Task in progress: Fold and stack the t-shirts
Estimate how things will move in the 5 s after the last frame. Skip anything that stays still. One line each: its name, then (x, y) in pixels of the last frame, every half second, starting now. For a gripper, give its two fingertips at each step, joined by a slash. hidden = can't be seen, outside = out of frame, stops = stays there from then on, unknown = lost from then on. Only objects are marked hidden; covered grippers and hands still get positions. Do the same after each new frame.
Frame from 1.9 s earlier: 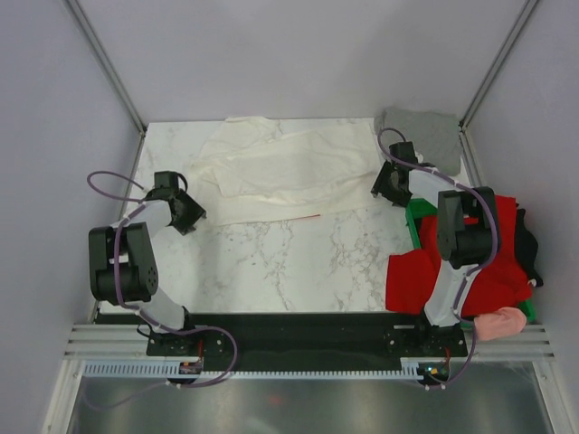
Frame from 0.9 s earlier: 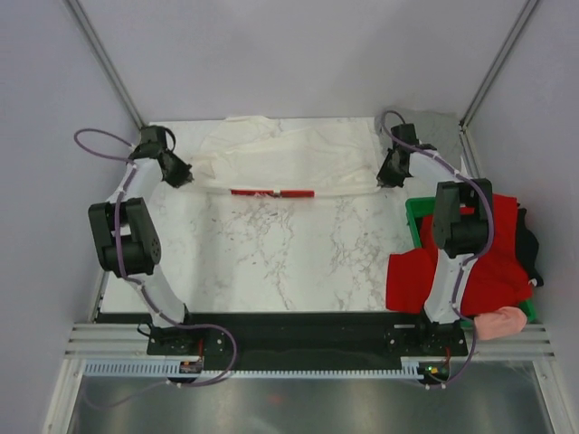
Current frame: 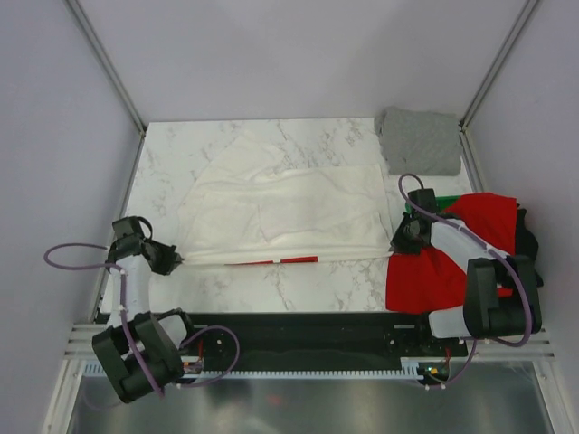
white t-shirt with red Coca-Cola print: (279, 212) (279, 221) (279, 221) (279, 221) (279, 221) (279, 220) (280, 219) (280, 219) (280, 219) (282, 221) (285, 226)
robot's left gripper: (179, 261)/(179, 261) (154, 253)/(163, 224) (188, 142)/(206, 126) (217, 143)/(233, 132) (226, 139)/(241, 129) (238, 138)/(246, 131) (247, 139)/(247, 139) (247, 141)/(247, 141) (245, 143)/(245, 143) (233, 136)/(233, 136) (213, 158)/(213, 158)
robot's right gripper: (392, 250)/(392, 250) (390, 224)/(416, 240) (371, 168)/(393, 175) (366, 171)/(385, 176) (367, 170)/(386, 174) (368, 169)/(386, 174) (370, 169)/(387, 173) (370, 169)/(388, 173) (378, 168)/(379, 169) (378, 175)/(378, 175) (385, 181)/(385, 181)

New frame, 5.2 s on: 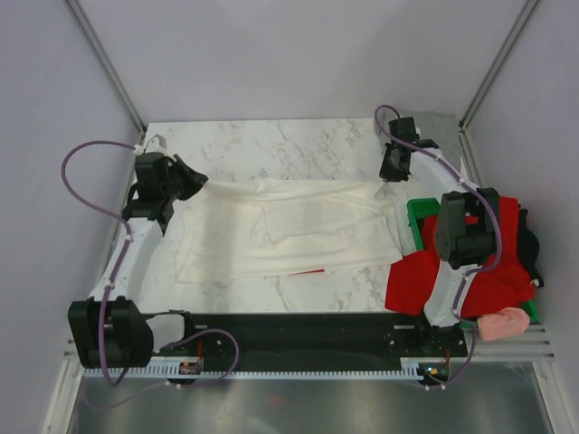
white t-shirt with red Coca-Cola print: (286, 228) (289, 236) (289, 237) (297, 234) (273, 231) (252, 228) (252, 228) (253, 226) (274, 208) (283, 201) (283, 201)
robot's left gripper: (205, 177)/(205, 177) (194, 214)/(194, 213) (183, 244)/(194, 229) (210, 260)/(218, 250) (227, 178)/(235, 169) (230, 120)/(246, 108) (199, 186)/(215, 173) (205, 226)/(219, 215) (219, 229)/(233, 220) (213, 236)/(228, 228) (205, 239)/(221, 233)
robot's right gripper: (387, 179)/(387, 179) (385, 186)/(394, 189) (361, 179)/(387, 184) (341, 212)/(365, 213) (287, 270)/(312, 270) (273, 239)/(302, 238) (287, 206)/(307, 208) (292, 194)/(294, 195) (304, 152)/(321, 156) (333, 183)/(354, 188) (335, 266)/(351, 270)

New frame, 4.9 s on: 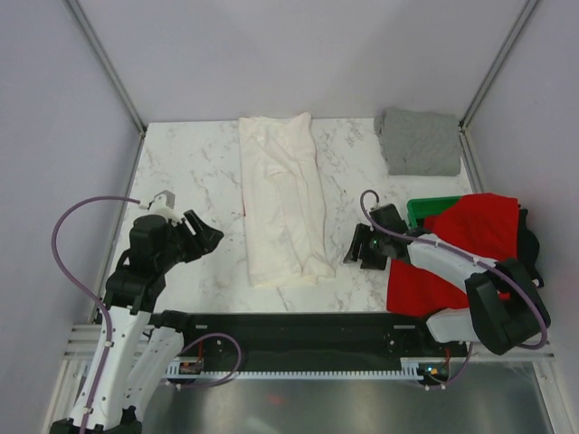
robot's left gripper: (205, 239)/(221, 233) (204, 239)/(221, 233) (205, 240)/(221, 234) (205, 241)/(221, 234) (205, 241)/(221, 234) (205, 241)/(221, 234) (205, 241)/(221, 234) (204, 241)/(221, 234) (204, 240)/(221, 234) (205, 241)/(221, 234) (213, 258)/(226, 249)
robot's right gripper: (343, 260)/(359, 265) (330, 270)/(342, 274) (326, 272)/(333, 274) (325, 273)/(325, 273) (328, 269)/(340, 271) (320, 273)/(331, 274) (324, 273)/(324, 273) (307, 265)/(307, 265) (293, 278)/(293, 278) (288, 289)/(304, 278) (311, 279)/(326, 276)

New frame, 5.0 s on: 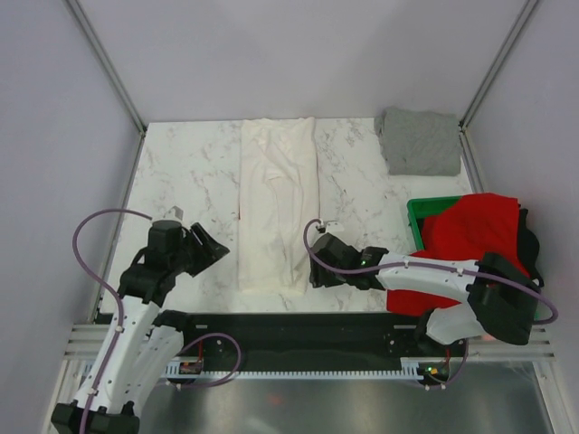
white t-shirt with red Coca-Cola print: (278, 204) (279, 205) (280, 205) (280, 205) (283, 207) (285, 208) (281, 191) stops
robot's left gripper: (214, 259)/(227, 250) (223, 280)/(236, 270) (232, 294)/(245, 286) (241, 287)/(249, 280) (248, 284)/(248, 284) (252, 276)/(252, 276) (247, 219)/(247, 219) (241, 198)/(241, 198) (245, 194)/(245, 194) (229, 162)/(245, 146) (218, 228)/(235, 216)
robot's right gripper: (310, 280)/(324, 277) (306, 285)/(307, 285) (312, 284)/(312, 284) (314, 286)/(314, 286) (314, 286)/(314, 286) (325, 283)/(325, 283) (318, 218)/(318, 218) (315, 192)/(315, 192) (312, 189)/(313, 189) (325, 166)/(345, 168) (289, 215)/(305, 214)

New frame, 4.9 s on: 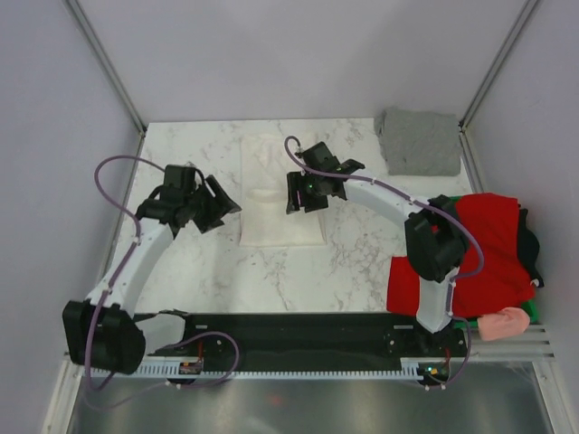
white t-shirt with red Coca-Cola print: (282, 191) (282, 191) (282, 191) (282, 191) (282, 191) (282, 191) (282, 201) (281, 225) (279, 237) (280, 232) (280, 230)
robot's left gripper: (223, 221)/(239, 208) (217, 243)/(233, 232) (223, 251)/(239, 240) (230, 251)/(246, 240) (237, 245)/(248, 237) (242, 244)/(244, 243) (243, 238)/(243, 238) (233, 248)/(233, 248) (225, 229)/(225, 229) (226, 209)/(226, 209) (212, 205)/(232, 187)
robot's right gripper: (288, 211)/(305, 210) (296, 167)/(312, 169) (324, 203)/(343, 206) (317, 243)/(333, 245) (317, 240)/(322, 241) (319, 241)/(319, 241) (326, 245)/(326, 245) (335, 258)/(335, 258) (330, 221)/(330, 221) (322, 196)/(322, 196) (304, 192)/(329, 193)

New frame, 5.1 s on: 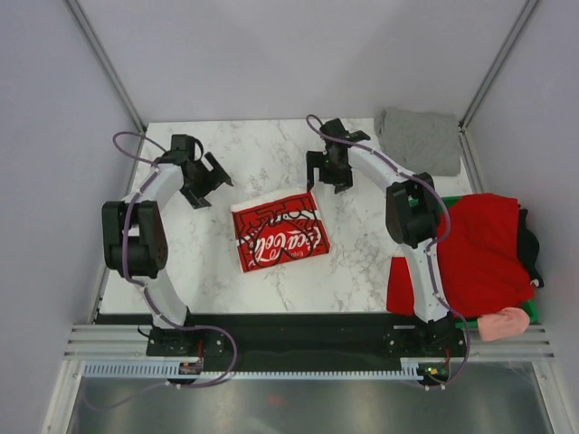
white t-shirt with red Coca-Cola print: (280, 230) (273, 233) (267, 235) (267, 235) (267, 235) (282, 223) (333, 180) (384, 142) (409, 137) (413, 137) (413, 141)
robot's left gripper: (212, 203)/(232, 185) (205, 216)/(225, 198) (196, 216)/(218, 200) (190, 222)/(215, 208) (190, 236)/(216, 223) (190, 240)/(215, 228) (188, 238)/(213, 228) (189, 240)/(215, 229) (190, 240)/(216, 230) stops
robot's right gripper: (309, 190)/(334, 191) (313, 222)/(335, 225) (279, 262)/(300, 261) (308, 227)/(331, 229) (294, 216)/(310, 220) (304, 221)/(304, 221) (357, 160)/(357, 160) (403, 120)/(403, 120) (432, 110)/(432, 110) (438, 108)/(438, 108) (443, 125)/(446, 125)

